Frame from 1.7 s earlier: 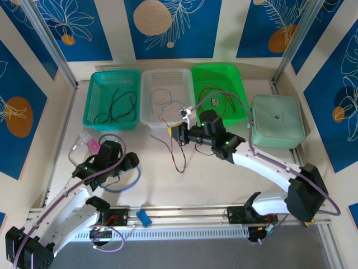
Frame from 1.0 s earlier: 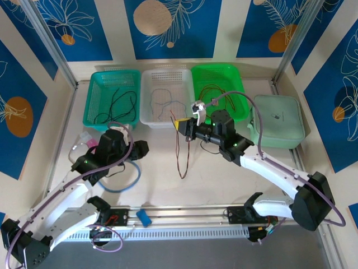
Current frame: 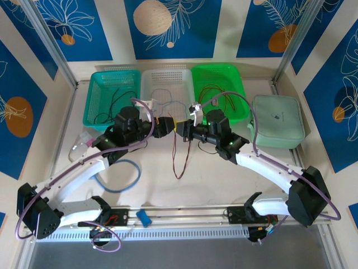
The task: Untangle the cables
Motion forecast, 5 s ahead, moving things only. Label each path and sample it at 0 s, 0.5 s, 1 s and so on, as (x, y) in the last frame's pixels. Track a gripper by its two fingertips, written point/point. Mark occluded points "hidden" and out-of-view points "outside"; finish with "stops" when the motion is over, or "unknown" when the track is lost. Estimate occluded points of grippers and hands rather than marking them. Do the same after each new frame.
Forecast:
red wire: (177, 150) (179, 147) (192, 136) (206, 114) (219, 105) (231, 102) (253, 87) (297, 77) (301, 78) (277, 86) (273, 94)
black wire: (176, 155) (178, 152) (187, 139) (186, 119) (187, 113) (176, 120) (166, 128) (162, 165) (158, 167) (153, 147) (141, 106)
robot's left gripper: (168, 120)/(176, 121) (171, 121)/(171, 121) (158, 118)/(158, 118) (145, 113)/(145, 113) (134, 114)/(134, 114) (113, 127)/(114, 127) (112, 150)/(112, 149) (107, 158)/(107, 158) (111, 146)/(111, 146) (116, 109)/(116, 109) (112, 69)/(112, 69)
robot's right gripper: (175, 124)/(175, 124) (176, 123)/(177, 123) (199, 110)/(199, 110) (236, 95)/(236, 95) (269, 89)/(269, 89) (290, 81)/(290, 81) (311, 56)/(311, 56) (339, 36)/(339, 36) (329, 42)/(330, 42) (309, 58)/(309, 58) (307, 61)/(307, 61)

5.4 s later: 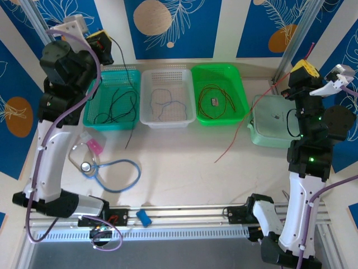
red wire: (261, 98) (264, 98) (267, 99) (265, 102) (261, 107) stops
black wire: (130, 84) (124, 83) (118, 81) (115, 84) (116, 91) (117, 95) (118, 99) (117, 102) (116, 105) stops
robot's left gripper: (104, 33)/(105, 33) (89, 6)/(89, 6) outside (85, 1)/(86, 1) (103, 33)/(104, 33) (117, 59)/(118, 59) (118, 82)/(118, 82) (111, 98)/(111, 98) (115, 109)/(115, 109) (119, 112)/(119, 111) (109, 108)/(124, 104)
robot's right gripper: (304, 62)/(304, 62) (303, 65)/(303, 65) (302, 66)/(302, 66) stops

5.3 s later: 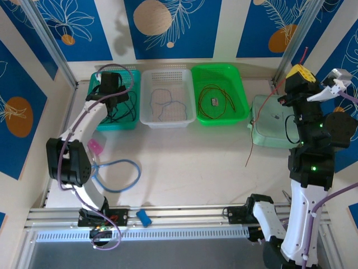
red wire: (262, 105) (260, 75) (246, 55) (232, 61) (216, 73) (219, 92) (221, 100) (221, 104) stops
robot's left gripper: (105, 99)/(122, 94) (117, 102)/(135, 98) (132, 118)/(149, 114) (141, 127)/(159, 122) (140, 127)/(157, 122) (138, 130)/(156, 126) (140, 132)/(158, 129) (139, 133)/(158, 129) (139, 134)/(158, 130) (137, 133)/(157, 129) (129, 130)/(150, 129)
robot's right gripper: (298, 66)/(298, 66) (293, 34)/(294, 34) outside outside (229, 42)/(229, 42) (238, 72)/(238, 72) (229, 94)/(229, 94) (221, 103)/(221, 103) (217, 97)/(229, 99) (223, 71)/(242, 76) (235, 83)/(256, 88)

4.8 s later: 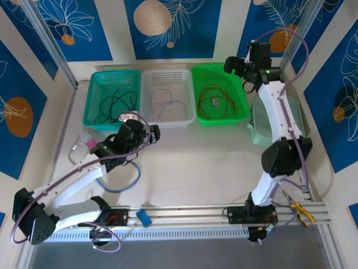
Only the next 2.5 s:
robot's left gripper: (134, 132)/(155, 129) (126, 128)/(148, 130) (111, 132)/(133, 134) (104, 135)/(124, 136) (102, 122)/(122, 123) (103, 127)/(122, 126)
robot's right gripper: (230, 66)/(251, 71) (238, 114)/(258, 118) (242, 128)/(261, 134) (229, 126)/(248, 127) stops

